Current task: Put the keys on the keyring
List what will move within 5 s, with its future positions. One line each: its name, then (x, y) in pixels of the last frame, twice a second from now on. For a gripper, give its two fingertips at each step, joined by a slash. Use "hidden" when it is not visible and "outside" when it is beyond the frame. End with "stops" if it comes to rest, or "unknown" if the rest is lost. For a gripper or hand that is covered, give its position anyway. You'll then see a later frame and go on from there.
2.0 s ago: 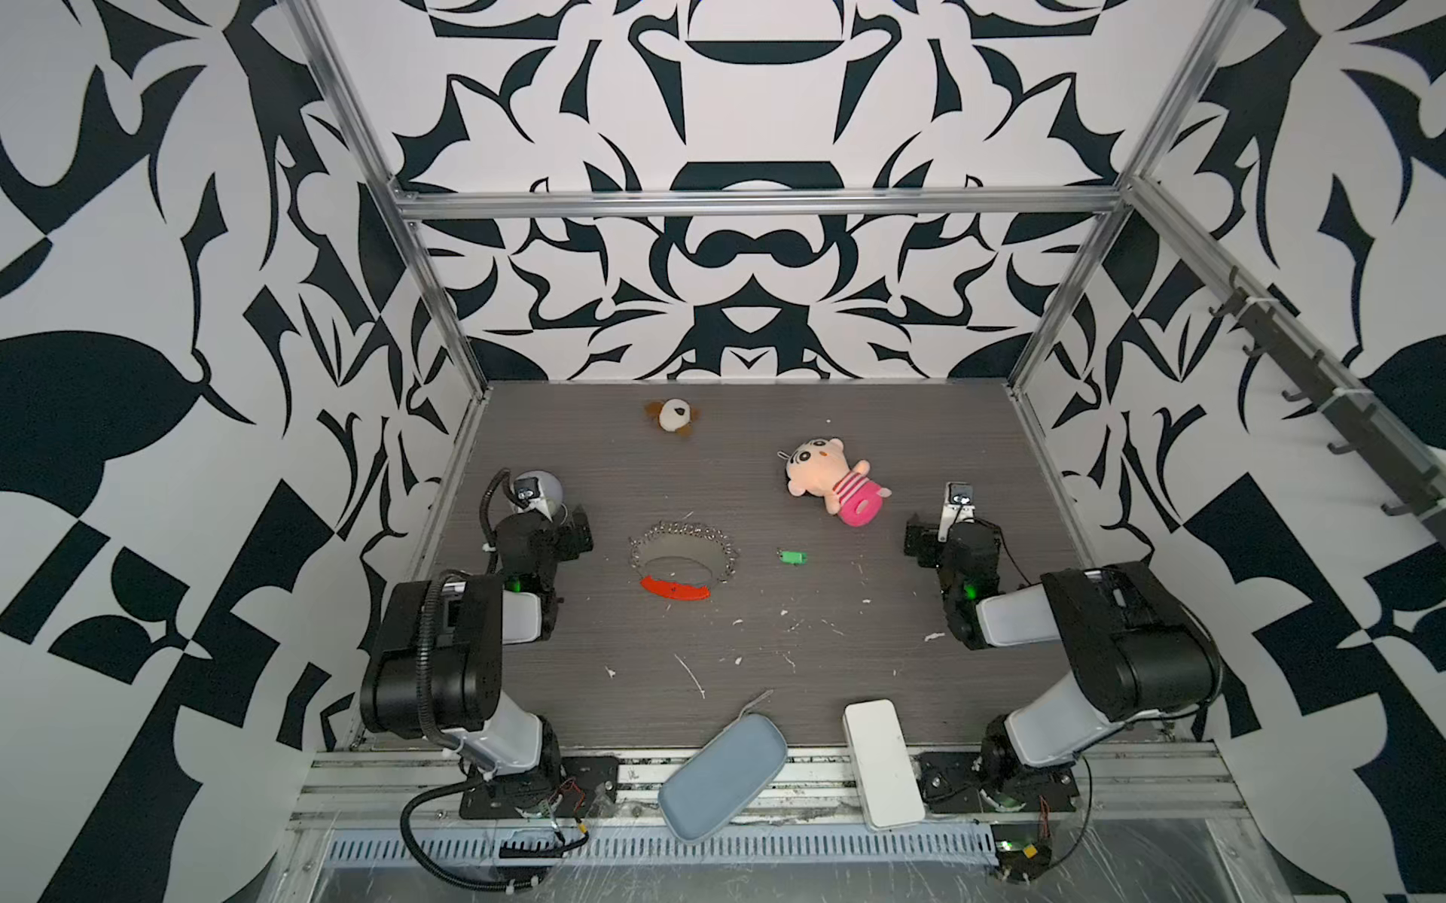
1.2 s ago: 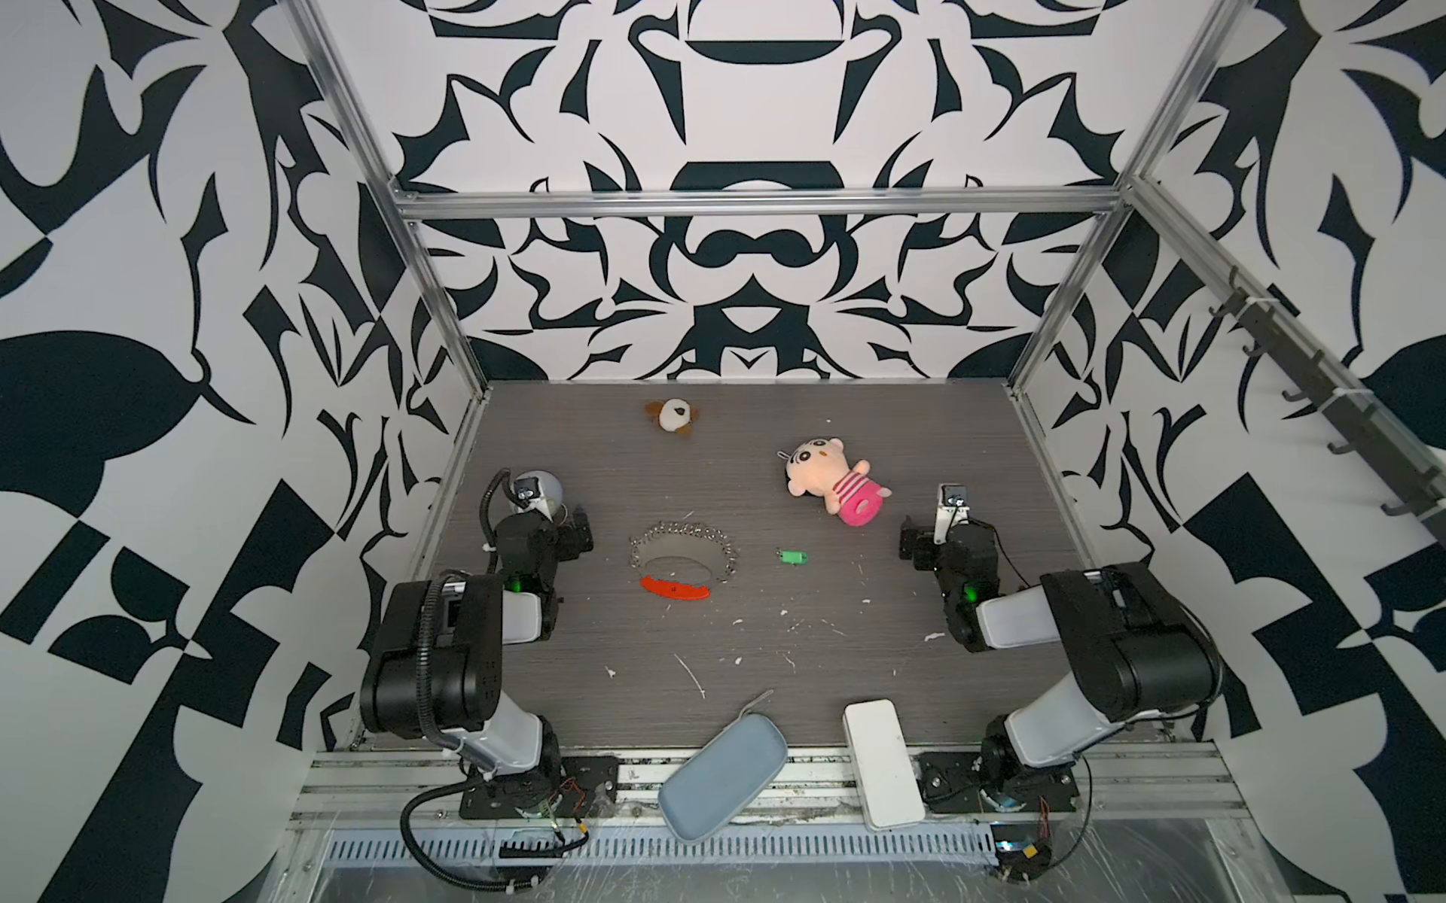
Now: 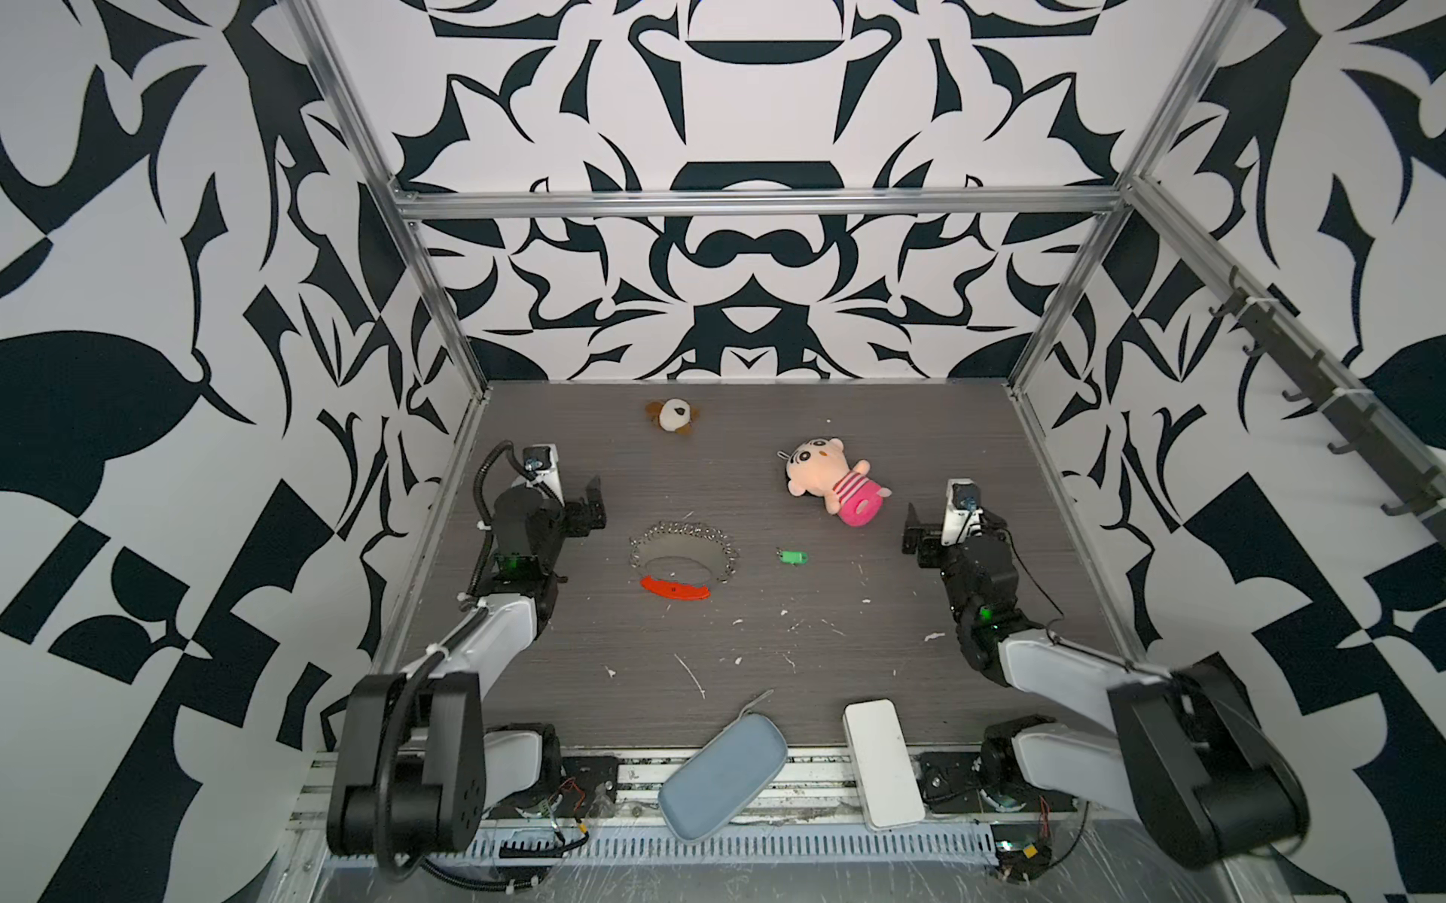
robot's left gripper: (541, 481)/(598, 480) (526, 501)/(581, 472) (632, 549)/(662, 527) (741, 546)/(753, 542) (728, 556)/(740, 553) (726, 562)/(737, 559) (722, 565)/(739, 560) (735, 553)/(756, 549) (728, 556)/(743, 554) (730, 565)/(737, 564) (731, 542)/(731, 542)
robot's right gripper: (913, 507)/(973, 507) (934, 536)/(985, 562) (907, 538)/(957, 557) (918, 540)/(943, 549) (907, 537)/(938, 547) stops

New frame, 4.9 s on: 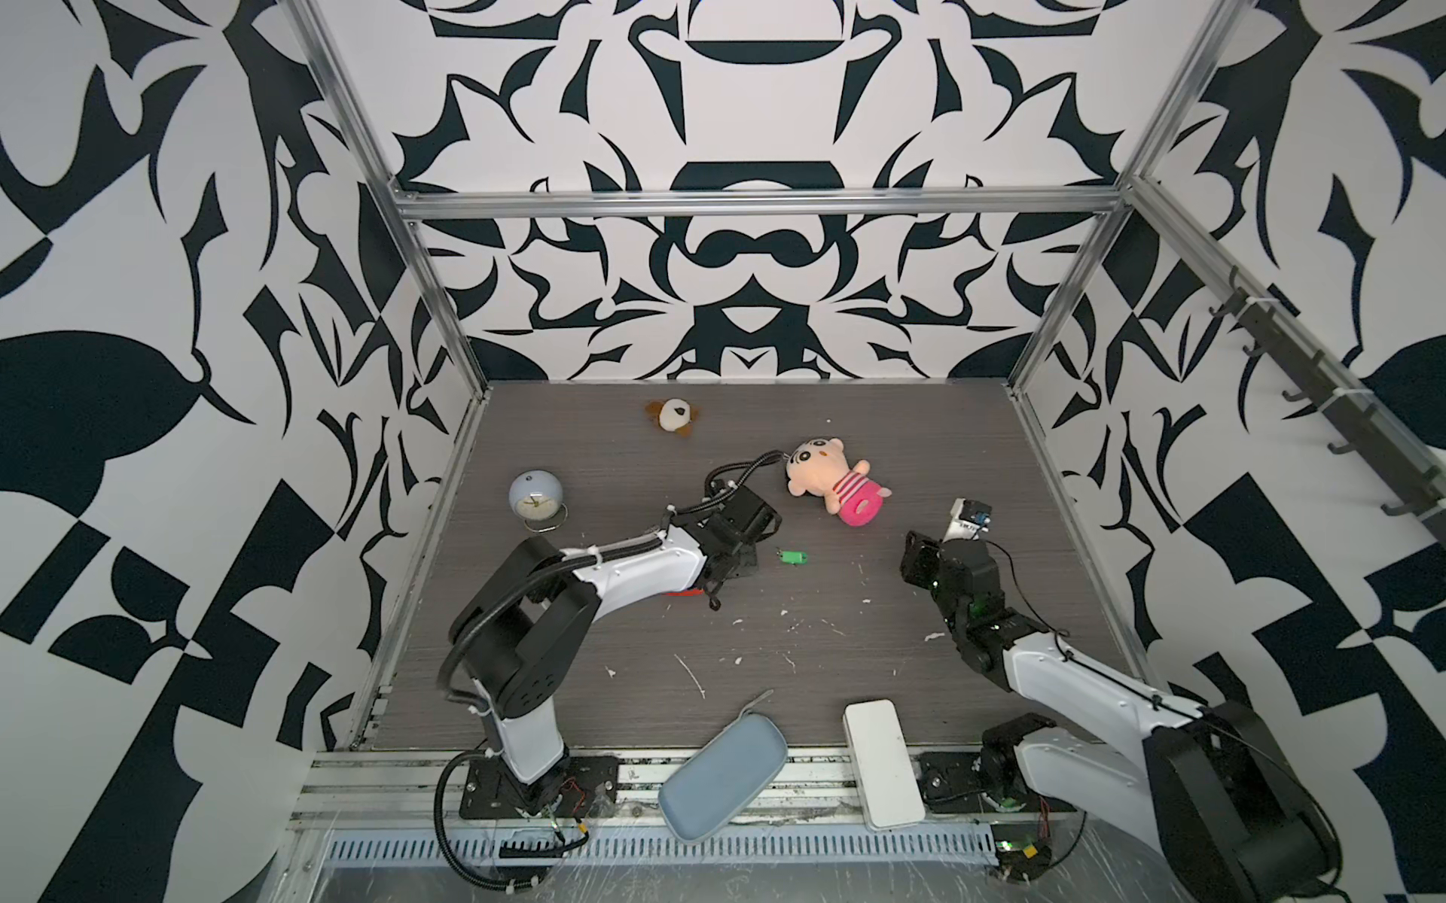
large metal keyring with red handle: (696, 555) (705, 501) hidden (709, 488) (695, 471) (722, 476) (708, 466) (698, 465) (698, 461) (709, 483) (718, 484)
robot's left gripper: (730, 556)/(730, 556) (718, 513)/(718, 513) (725, 474)/(725, 474) (719, 470)/(719, 470) (684, 437)/(684, 437) (698, 451)/(698, 451) (707, 443)/(707, 443) (709, 425)/(709, 425) (709, 441)/(709, 441) stops
robot's right gripper: (910, 534)/(938, 544) (874, 529)/(902, 535) (844, 472)/(861, 476) (823, 457)/(843, 463) (765, 460)/(784, 468) (732, 462)/(747, 471) (741, 456)/(757, 462) (716, 458)/(739, 455) (721, 441)/(745, 441) (751, 424)/(769, 425) (722, 436)/(730, 435)

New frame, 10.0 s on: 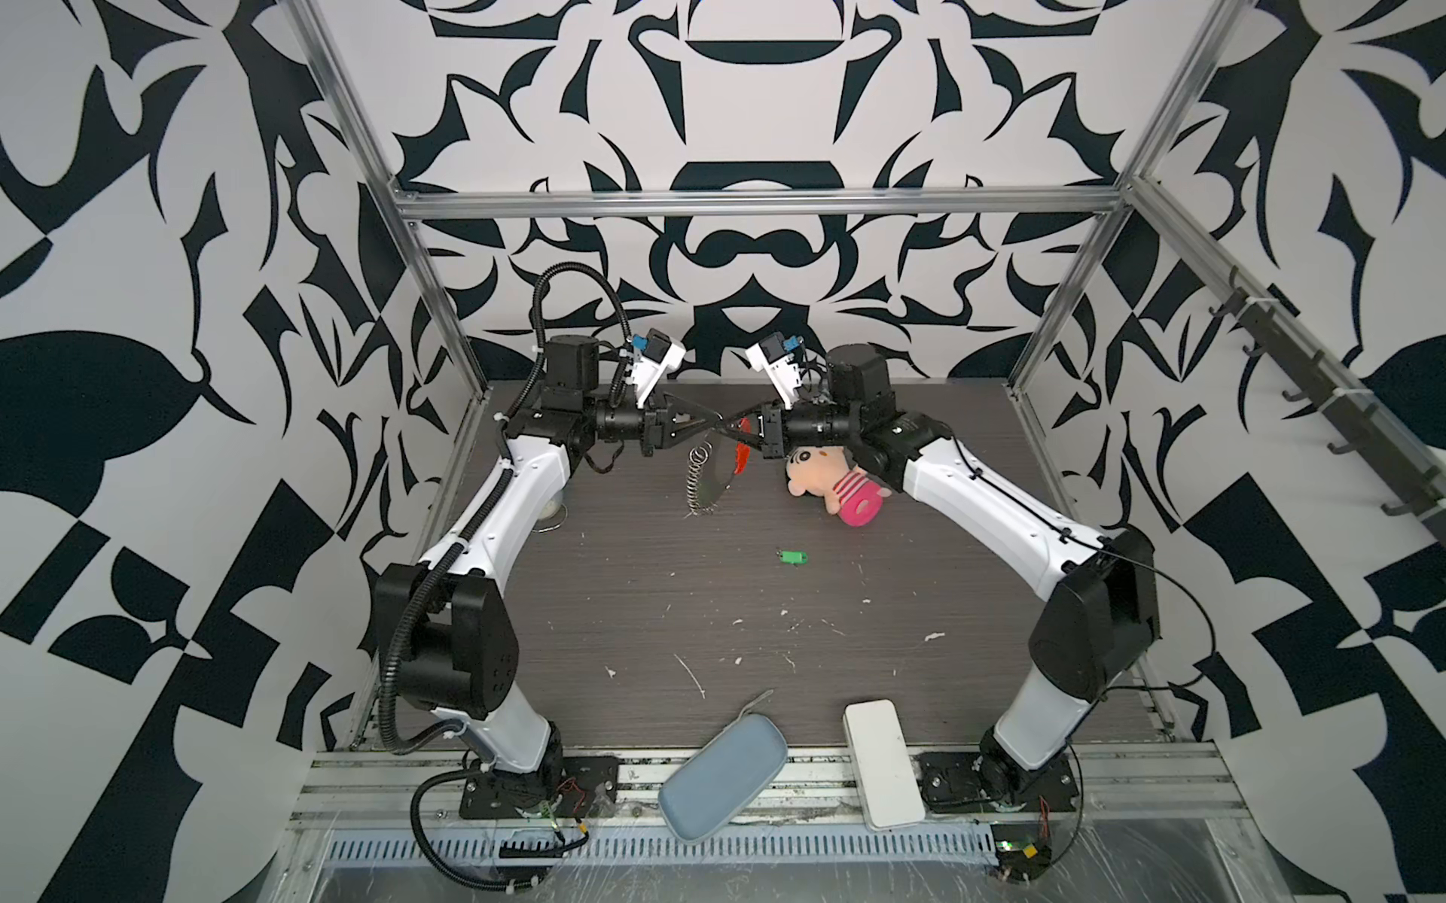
large metal keyring with red handle: (716, 467) (719, 449) (704, 431) (695, 426) stops
robot's left gripper: (718, 418)/(719, 421) (679, 400)/(688, 403) (677, 407)/(682, 407) (660, 374)/(664, 375) (671, 359)/(671, 359) (676, 363)/(676, 363) stops
robot's right gripper: (716, 427)/(716, 427) (718, 413)/(718, 413) (702, 391)/(703, 391) (697, 385)/(697, 385) (690, 383)/(690, 383) stops

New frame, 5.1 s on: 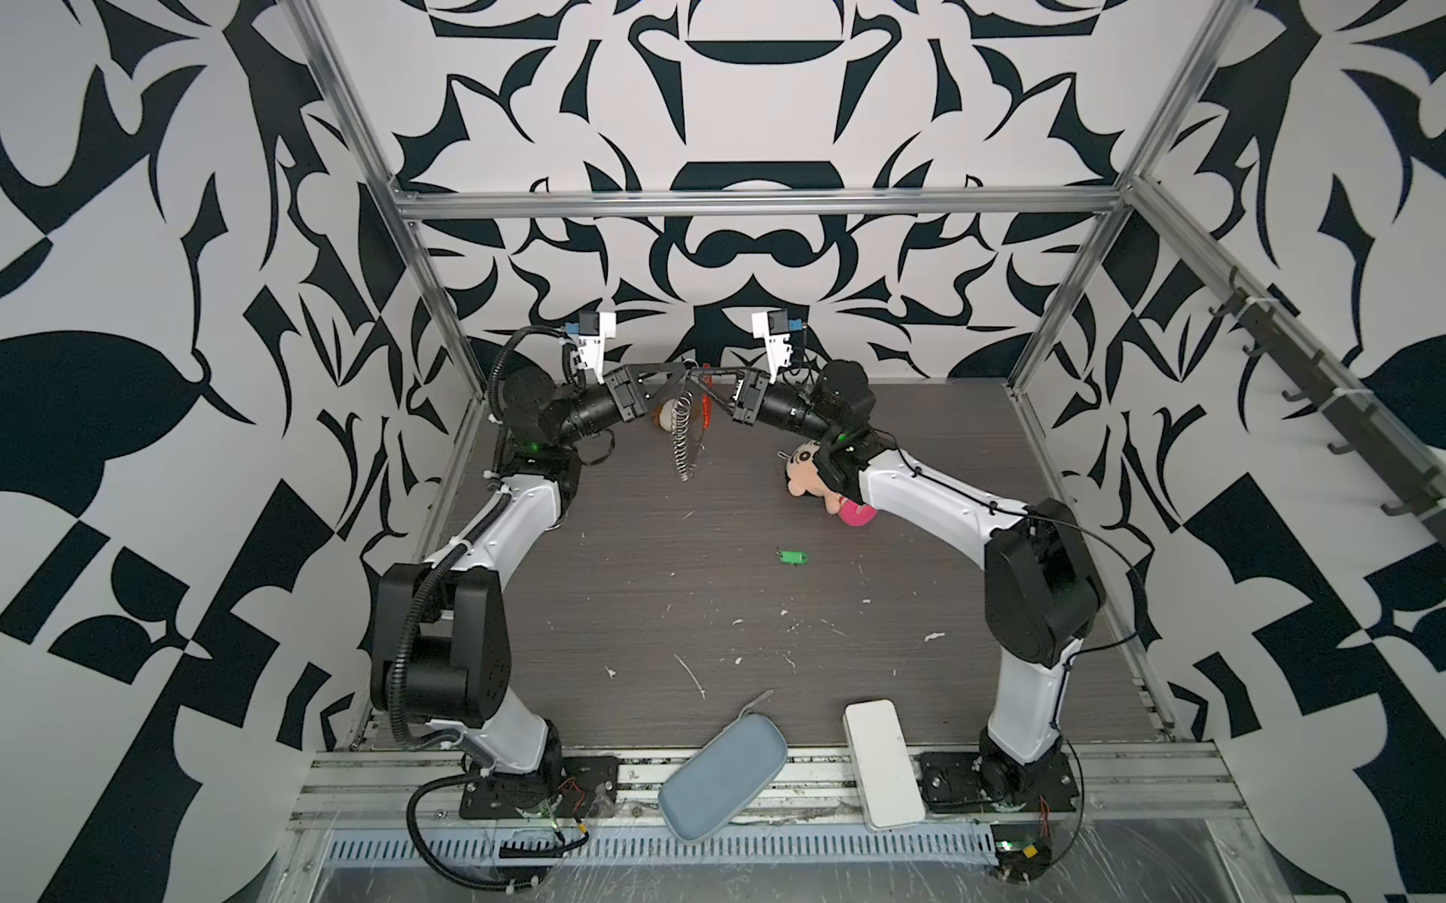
large metal keyring with red handle: (689, 422) (687, 414) (695, 428) (708, 446) (701, 450) (704, 439) (711, 446) (709, 442) (704, 437) (703, 427) (697, 426)
robot's left gripper: (682, 369)/(684, 368) (686, 367)/(687, 367) (688, 370)/(688, 370) (692, 397)/(692, 397) (697, 404)/(697, 404) (700, 396)/(700, 396) (701, 395)/(701, 395) (698, 393)/(702, 394) stops
robot's right gripper: (689, 375)/(689, 375) (687, 373)/(687, 373) (691, 373)/(692, 373) (754, 375)/(758, 375) (717, 399)/(720, 397) (708, 398)/(711, 396) (706, 395)/(706, 395) (701, 387)/(701, 387) stops

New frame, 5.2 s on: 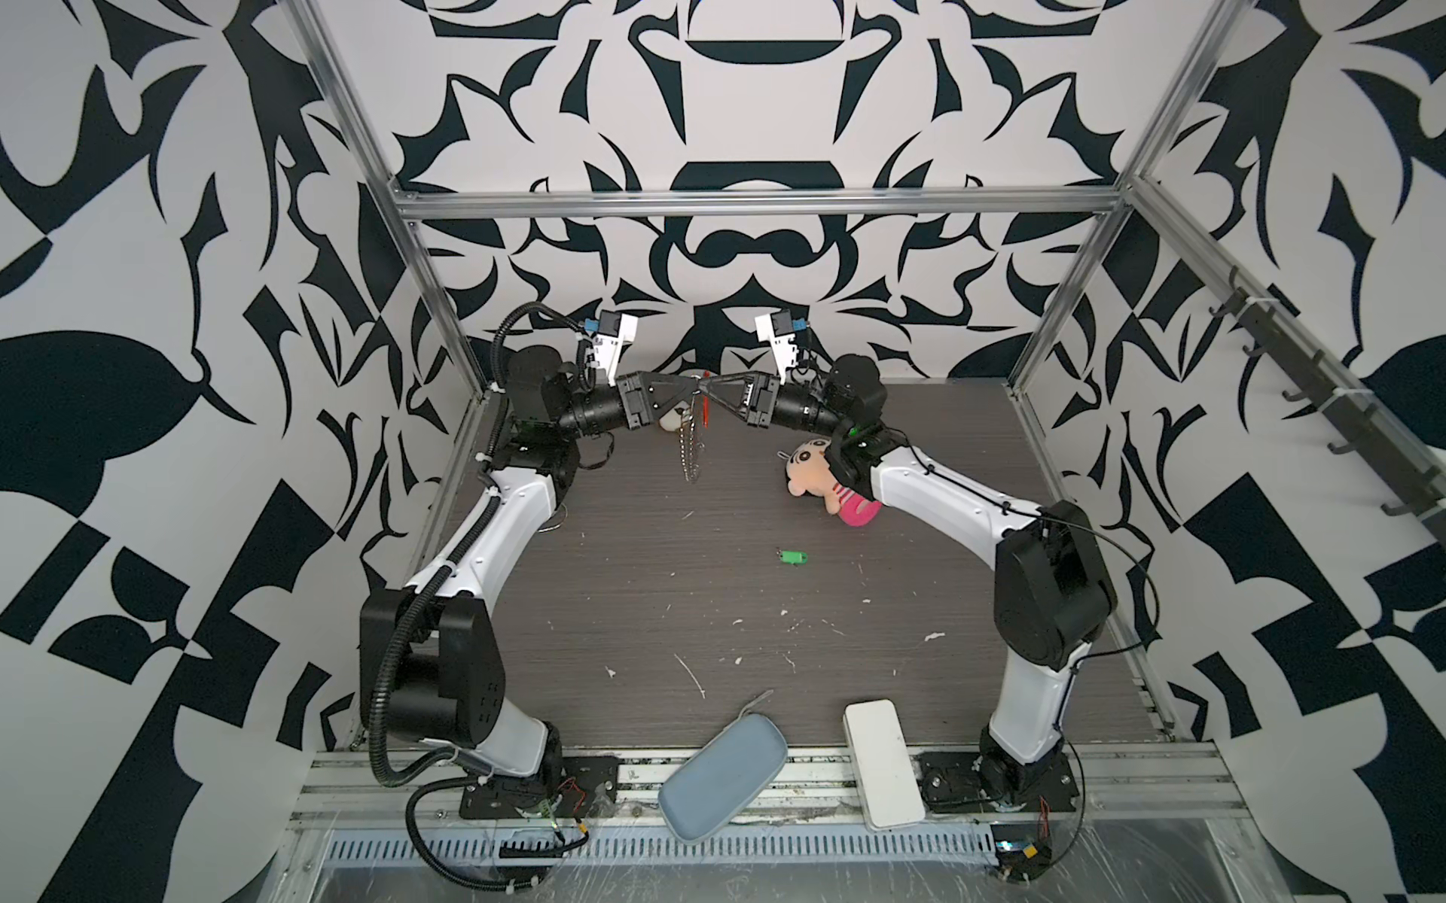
large metal keyring with red handle: (694, 427) (691, 433) (694, 450) (718, 497) (722, 509) (708, 529) (704, 534) (708, 527) (707, 531) stops
robot's left gripper: (696, 385)/(698, 385) (696, 386)/(696, 386) (696, 404)/(696, 404) (721, 452)/(721, 452) (730, 495)/(730, 495) (715, 498)/(715, 498) (702, 496)/(702, 496) stops
robot's right gripper: (696, 385)/(696, 385) (696, 387)/(696, 387) (705, 403)/(707, 402) (802, 473)/(808, 473) (829, 514)/(829, 514) (817, 540)/(819, 540) (799, 563)/(812, 559) (781, 564)/(803, 558) (779, 553)/(800, 551) (779, 548)/(799, 548) (781, 560)/(797, 559)

